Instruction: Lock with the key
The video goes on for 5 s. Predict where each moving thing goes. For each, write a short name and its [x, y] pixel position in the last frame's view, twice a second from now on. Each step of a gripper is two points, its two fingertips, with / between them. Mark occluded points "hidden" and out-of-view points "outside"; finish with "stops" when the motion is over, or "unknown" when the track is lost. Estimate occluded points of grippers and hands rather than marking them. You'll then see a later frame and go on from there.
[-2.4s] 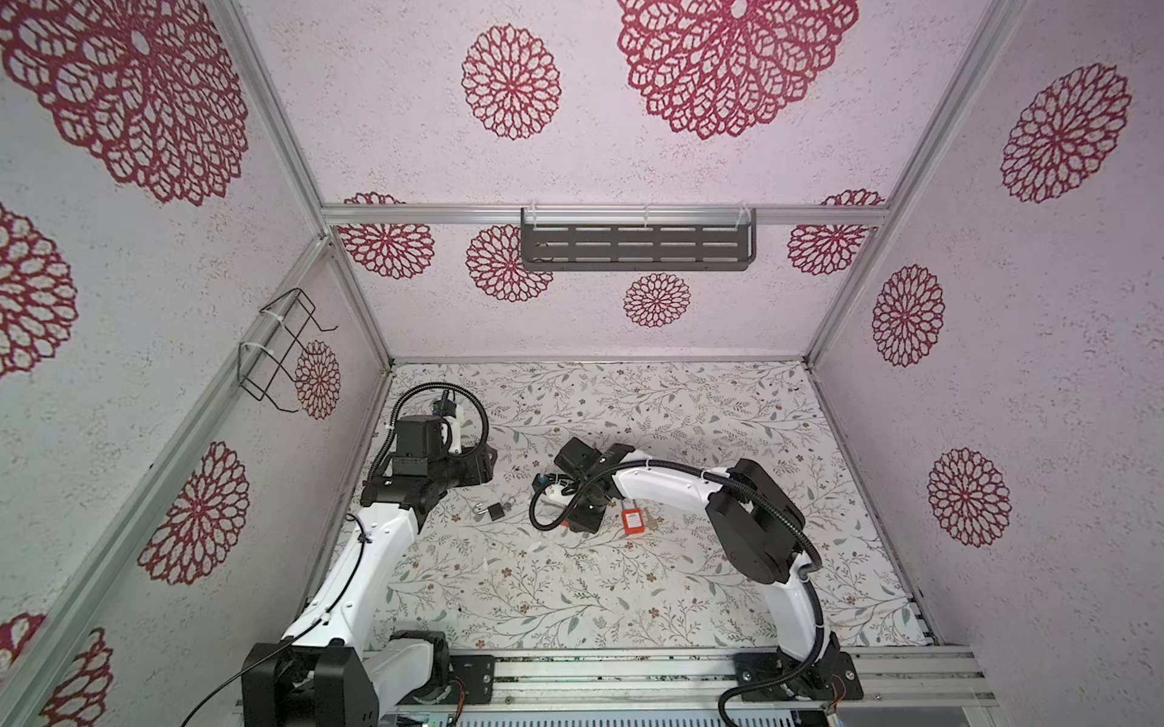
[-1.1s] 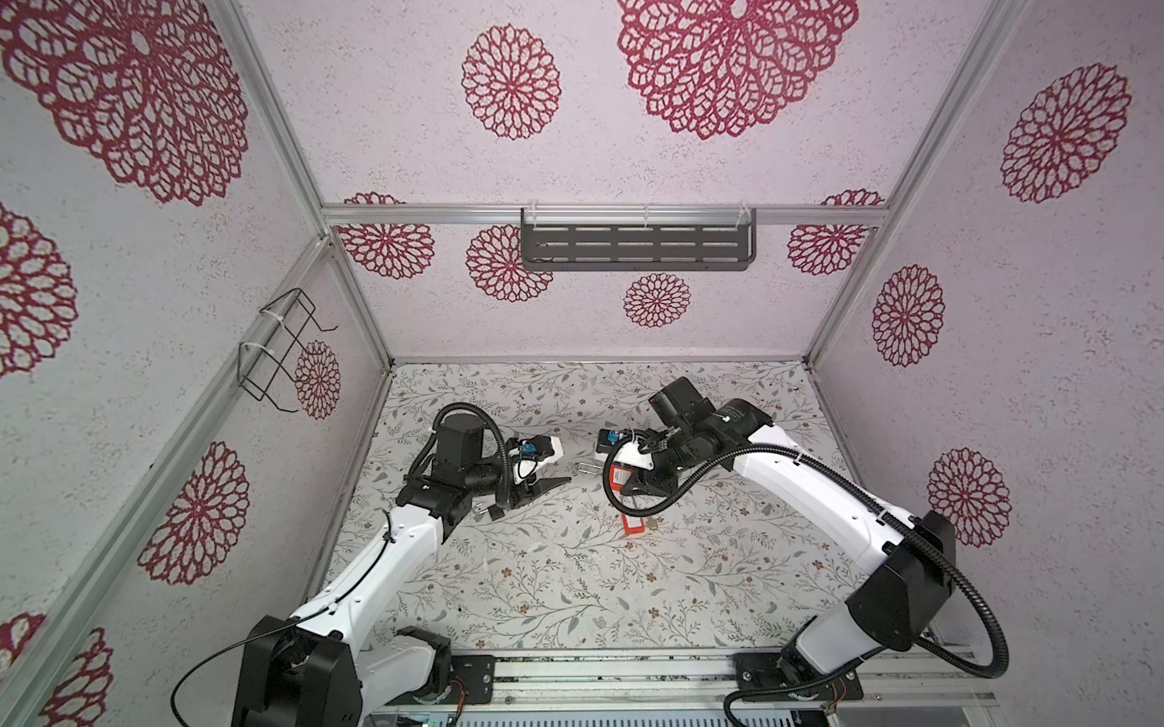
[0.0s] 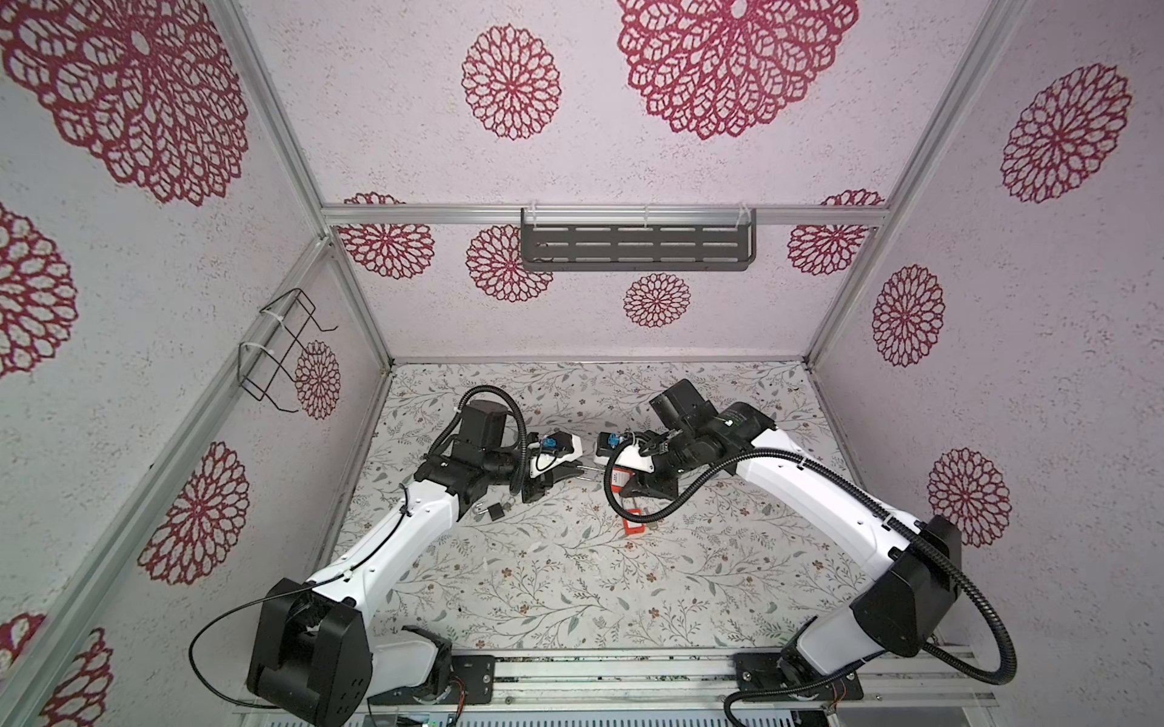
robot's left gripper: [581, 466]/[582, 473] [583, 469]/[584, 479] [585, 473]/[586, 475] [588, 473]/[588, 475] [592, 468]/[592, 470] [595, 469]/[595, 471] [595, 473]/[595, 475] stops
robot's right gripper: [624, 492]/[624, 474] [626, 491]/[627, 472] [626, 493]/[626, 474] [632, 487]/[636, 450] [639, 487]/[645, 449] [630, 486]/[634, 455] [633, 486]/[634, 468] [628, 489]/[627, 478] [623, 493]/[622, 482] [621, 491]/[621, 481] [622, 487]/[622, 470]

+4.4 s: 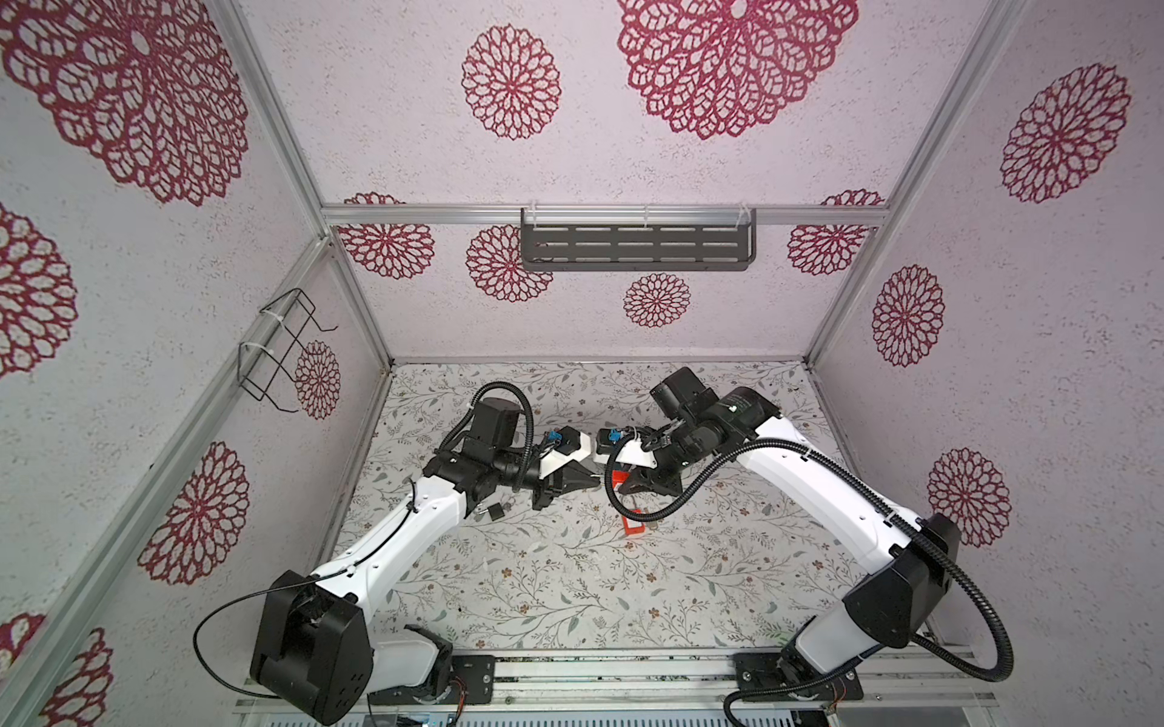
robot's right gripper: [621, 491]/[620, 481] [624, 488]/[623, 476] [639, 499]/[641, 459] [663, 492]/[670, 466] [651, 487]/[654, 471] [649, 484]/[651, 476] [651, 479]/[652, 476] [659, 480]/[661, 465] [654, 473]/[656, 459] [654, 476]/[654, 471] [654, 481]/[654, 480]

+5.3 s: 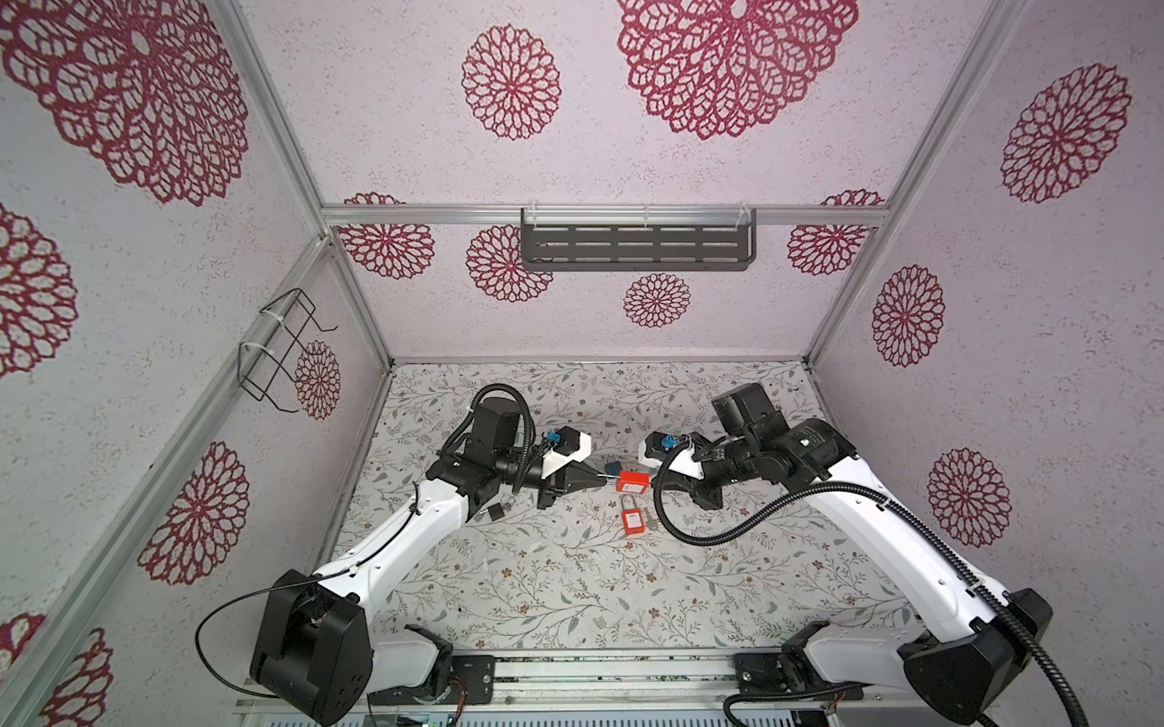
red padlock: [628, 482] [618, 485] [604, 502] [591, 518] [579, 533] stops
robot's left gripper: [604, 479]/[604, 481] [595, 483]/[595, 486] [584, 493]/[584, 495] [569, 515]/[569, 516] [567, 529]/[567, 531] [570, 525]/[570, 527] [574, 518]/[574, 520] [579, 511]/[579, 517] [581, 511]/[581, 516] [575, 505]/[578, 516] [557, 452]/[576, 487]
robot's right gripper: [656, 485]/[656, 484] [664, 497]/[664, 496] [673, 507]/[673, 506] [673, 507]/[674, 506] [672, 514]/[672, 513] [670, 515]/[671, 514] [667, 516]/[667, 515] [663, 517]/[663, 516] [660, 521]/[660, 521] [646, 523]/[647, 522] [627, 523]/[628, 523]

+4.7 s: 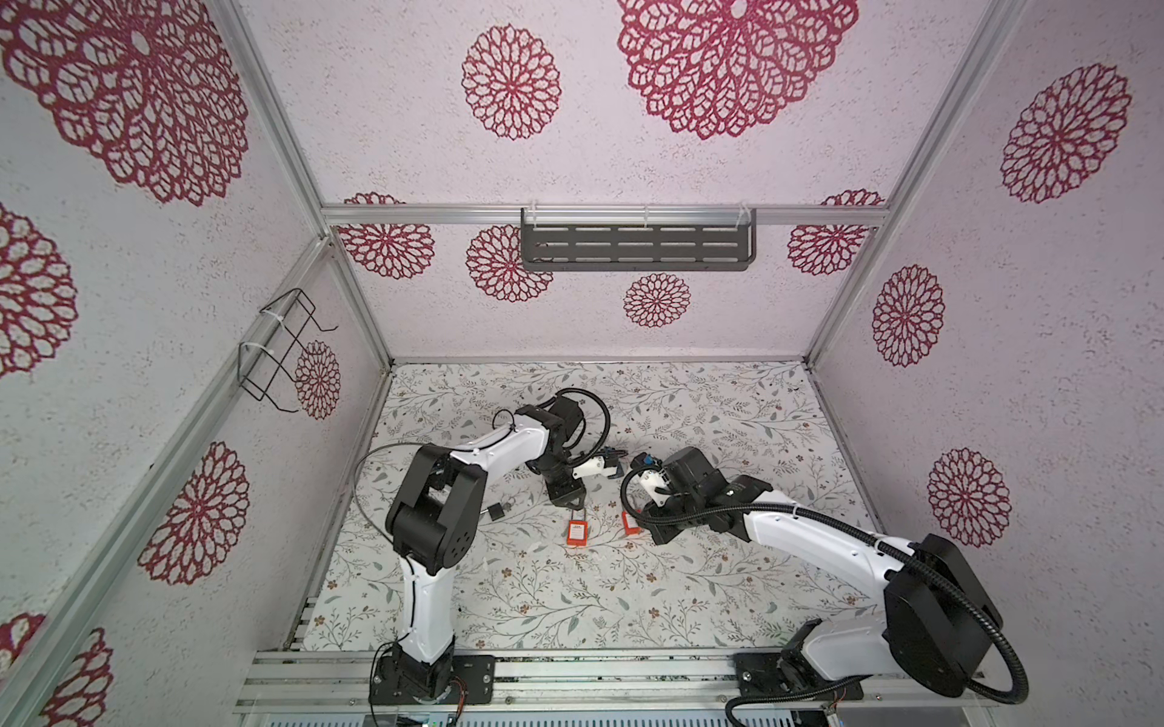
robot's left gripper: [575, 495]/[579, 508] [536, 447]/[561, 480] [482, 424]/[525, 439] [463, 429]/[509, 432] [452, 443]/[498, 437] [428, 470]/[464, 445] [434, 482]/[462, 455] [435, 488]/[463, 460] [427, 500]/[452, 468] stops
robot's right gripper: [639, 522]/[640, 522] [616, 522]/[617, 522] [600, 531]/[601, 530] [599, 533]/[610, 527] [590, 499]/[603, 484] [543, 489]/[547, 469] [514, 497]/[512, 472] [499, 516]/[498, 488] [500, 523]/[498, 496] [499, 524]/[498, 507] [494, 526]/[493, 509]

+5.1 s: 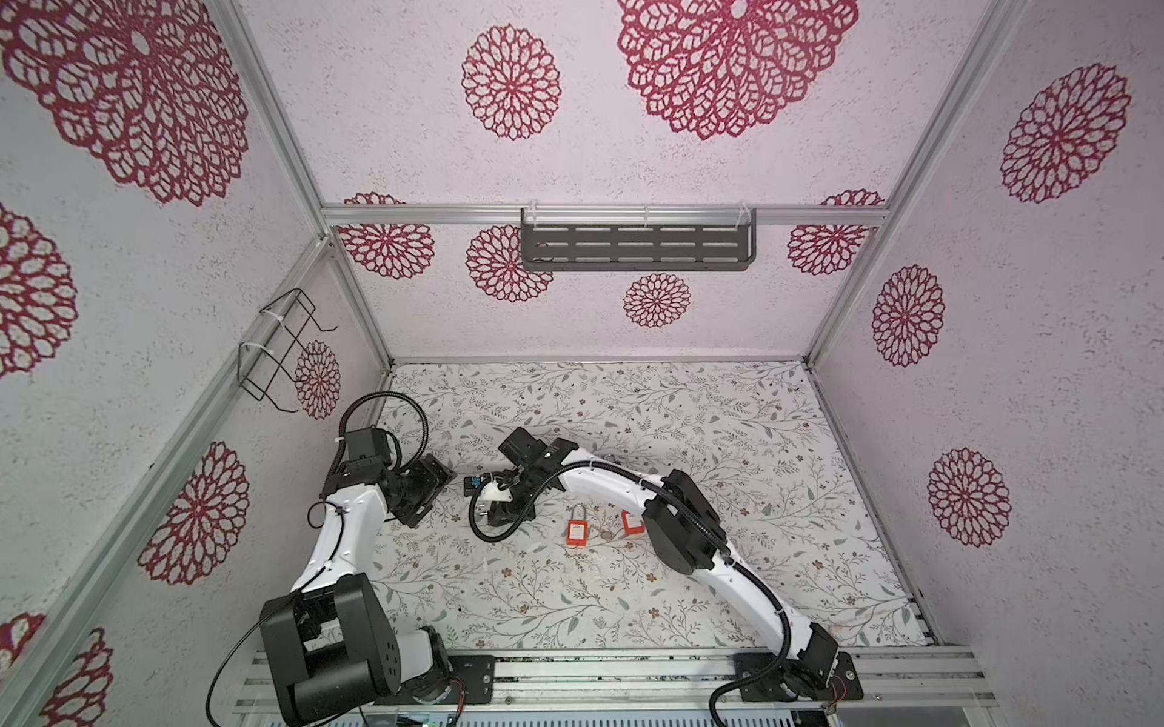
small black padlock: [495, 514] [516, 502] [550, 490] [586, 481] [593, 478] [594, 477] [595, 477] [596, 477] stops
robot's left gripper: [431, 505]/[454, 475] [432, 492]/[453, 466] [479, 435]/[503, 436] [540, 438]/[551, 462] [563, 452]/[568, 480] [571, 455]/[574, 476] [576, 467]/[578, 478] [579, 469]/[580, 479] [585, 466]/[586, 473] stops
robot's right gripper: [494, 524]/[493, 511] [501, 525]/[500, 513] [563, 478]/[563, 465] [592, 486]/[591, 472] [596, 487]/[595, 473] [595, 487]/[595, 472] [595, 483]/[594, 468] [600, 483]/[600, 468] [603, 480]/[604, 465] [606, 482]/[607, 455] [620, 482]/[622, 455]

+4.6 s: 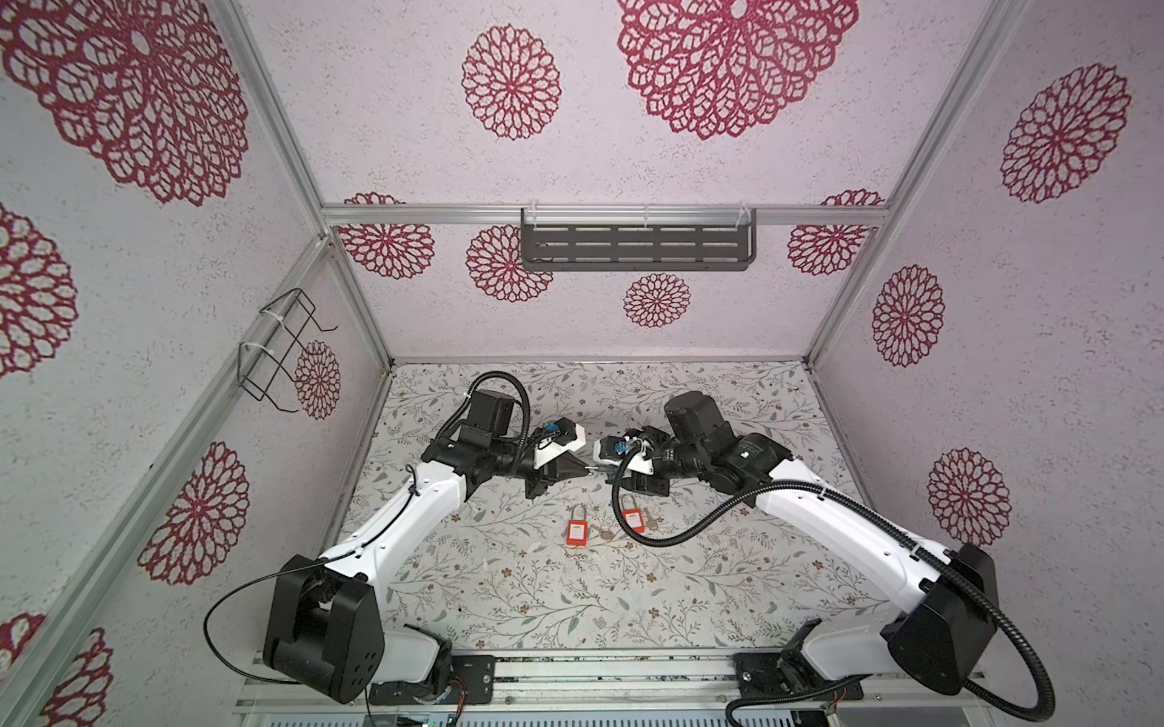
robot's right gripper: [609, 480]/[611, 451] [618, 481]/[620, 456] [607, 476]/[608, 463] [606, 477]/[606, 470] [609, 485]/[609, 479] stops

